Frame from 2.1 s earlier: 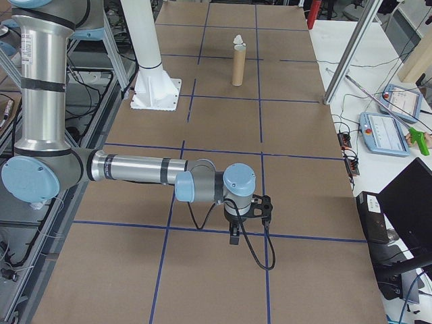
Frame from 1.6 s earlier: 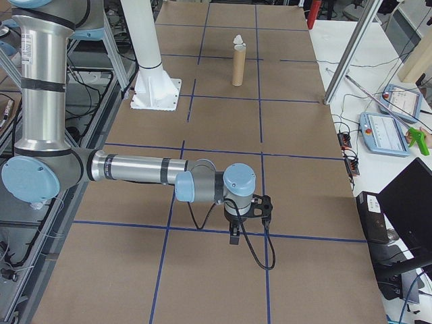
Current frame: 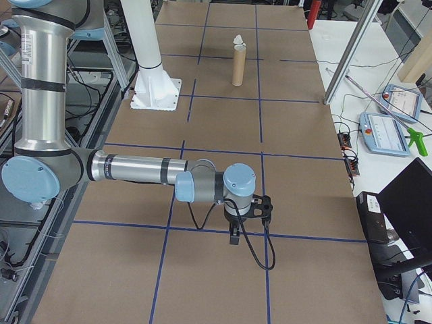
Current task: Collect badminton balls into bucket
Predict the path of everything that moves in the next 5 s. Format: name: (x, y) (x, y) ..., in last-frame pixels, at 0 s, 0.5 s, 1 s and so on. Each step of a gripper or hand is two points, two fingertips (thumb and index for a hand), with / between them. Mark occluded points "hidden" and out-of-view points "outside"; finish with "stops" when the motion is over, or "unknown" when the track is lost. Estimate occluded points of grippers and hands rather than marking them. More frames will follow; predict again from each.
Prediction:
right black gripper: outside outside outside (234, 21)/(239, 19) (235, 27)/(240, 25) (236, 33)/(242, 31) (237, 37)/(243, 35) (239, 39)/(242, 38) (239, 39)/(241, 38) (236, 35)/(238, 35) (234, 31)/(236, 30)
human hand: outside outside outside outside outside outside (413, 129)/(407, 126) (413, 131)/(406, 131) (413, 133)/(405, 134) stops

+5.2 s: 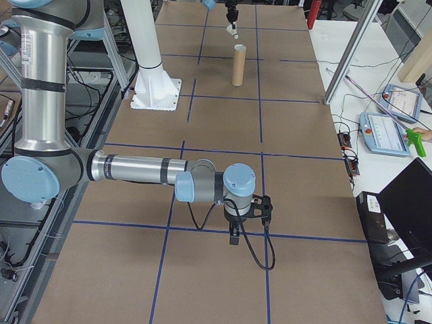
white shuttlecock: (232, 31) (234, 27) (236, 23) (242, 18) (246, 16) (243, 23) (241, 30) (238, 35) (238, 37) (238, 39) (239, 43)
right black gripper: (233, 28)/(235, 28) (235, 25)/(236, 24) (236, 21)/(238, 20) (243, 16)/(244, 15) (246, 15)/(248, 14) (242, 22)/(243, 22) (238, 30)/(239, 29) (235, 36)/(236, 35) (235, 37)/(236, 36) (236, 39)/(236, 38) (236, 42)/(237, 40)

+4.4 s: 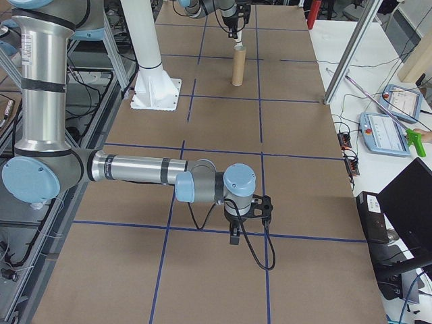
white shuttlecock: (238, 38) (239, 42) (239, 46) stops
right black gripper: (236, 38)/(236, 37) (236, 41)/(237, 40) (236, 44)/(237, 42) (245, 37)/(246, 36) (255, 27)/(256, 26) (258, 19)/(259, 19) (255, 13)/(256, 13) (252, 7)/(253, 7) outside outside outside

